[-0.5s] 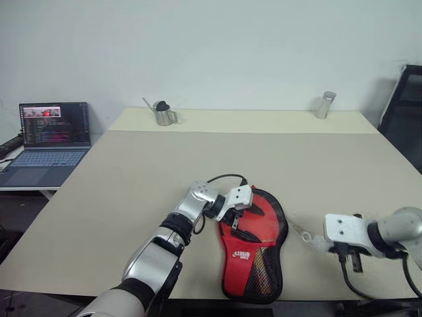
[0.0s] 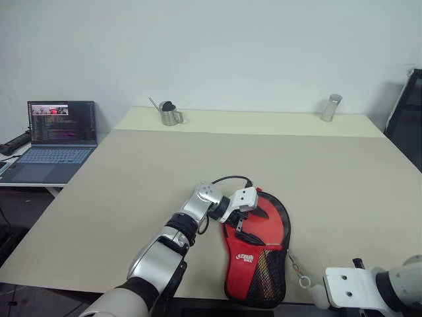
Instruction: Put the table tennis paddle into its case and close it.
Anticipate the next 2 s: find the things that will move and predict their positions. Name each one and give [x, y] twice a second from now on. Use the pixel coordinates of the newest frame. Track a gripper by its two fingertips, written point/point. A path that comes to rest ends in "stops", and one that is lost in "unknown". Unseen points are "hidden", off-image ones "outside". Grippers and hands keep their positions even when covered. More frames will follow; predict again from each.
zipper pull with ring: [299, 273] [295, 304] [289, 312] [280, 314] [275, 313]
left gripper: [269, 219]/[266, 245] [272, 221]/[268, 247] [277, 220]/[275, 247] [268, 216]/[267, 242] [256, 210]/[257, 236]
right gripper: [311, 288]/[311, 293] outside outside [290, 265]/[285, 283] [296, 203]/[289, 234]

